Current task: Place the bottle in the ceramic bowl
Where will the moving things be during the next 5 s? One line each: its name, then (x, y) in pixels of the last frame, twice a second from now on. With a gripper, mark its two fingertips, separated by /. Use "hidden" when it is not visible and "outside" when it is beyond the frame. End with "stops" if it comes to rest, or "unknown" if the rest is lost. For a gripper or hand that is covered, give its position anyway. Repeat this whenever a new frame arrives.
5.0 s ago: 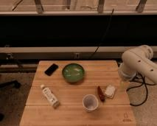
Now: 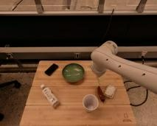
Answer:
robot's right gripper: (100, 84)/(89, 69) (96, 83)/(84, 69) (92, 82)/(79, 69) (87, 81)/(74, 69) (82, 80)/(68, 69) (78, 79)/(63, 69) (75, 77)/(60, 69) (73, 77)/(58, 69) (71, 77)/(56, 70) (69, 77)/(53, 71) (64, 79)/(49, 74)

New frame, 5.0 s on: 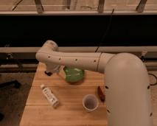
robot's right gripper: (64, 79)/(49, 74) (61, 82)/(45, 77) (59, 84)/(44, 79) (58, 86)/(42, 82) (58, 87)/(42, 84) (58, 88)/(41, 86) (57, 89)/(41, 87) (57, 89)/(41, 89) (57, 90)/(40, 91) (55, 93)/(39, 94) (52, 94)/(42, 96)

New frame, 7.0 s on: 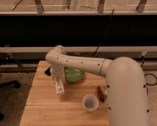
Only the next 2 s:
white labeled plastic bottle: (59, 83) (62, 78) (65, 75) (66, 73) (68, 72)
robot's right gripper: (58, 81)/(57, 81) (61, 77)/(60, 77) (64, 74)/(63, 73) (66, 72)/(65, 72) (67, 71)/(67, 71)

